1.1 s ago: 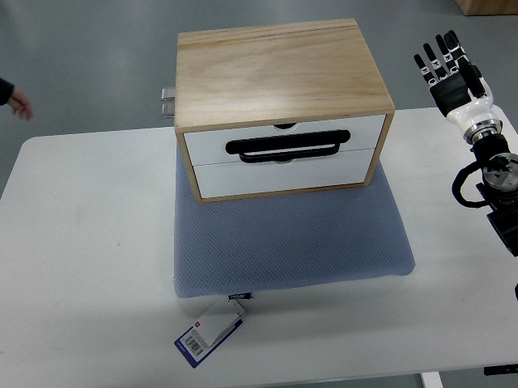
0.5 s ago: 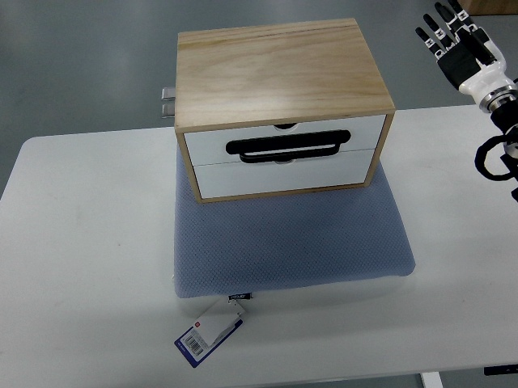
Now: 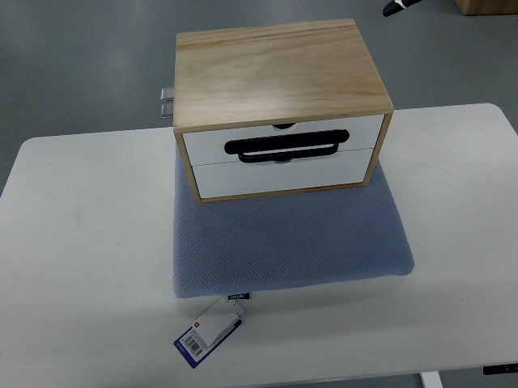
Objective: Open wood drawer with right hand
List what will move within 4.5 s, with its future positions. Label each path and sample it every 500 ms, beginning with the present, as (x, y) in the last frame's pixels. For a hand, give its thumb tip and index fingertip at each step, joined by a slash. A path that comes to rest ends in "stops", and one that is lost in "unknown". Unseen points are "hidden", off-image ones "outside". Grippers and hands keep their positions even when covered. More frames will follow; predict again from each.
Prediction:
white-fronted wooden drawer with black handle: (284, 121) (284, 121) (284, 121) (286, 133) (288, 144) (289, 157) (292, 175) (294, 181) stops
right robot hand: (385, 14)/(356, 0) (298, 113)/(244, 55) (234, 182)/(195, 128) (268, 202)/(226, 153) (302, 222)/(256, 177) (331, 242)/(282, 202) (337, 260)/(281, 218) (338, 203)/(277, 153) outside (482, 32)/(474, 0)

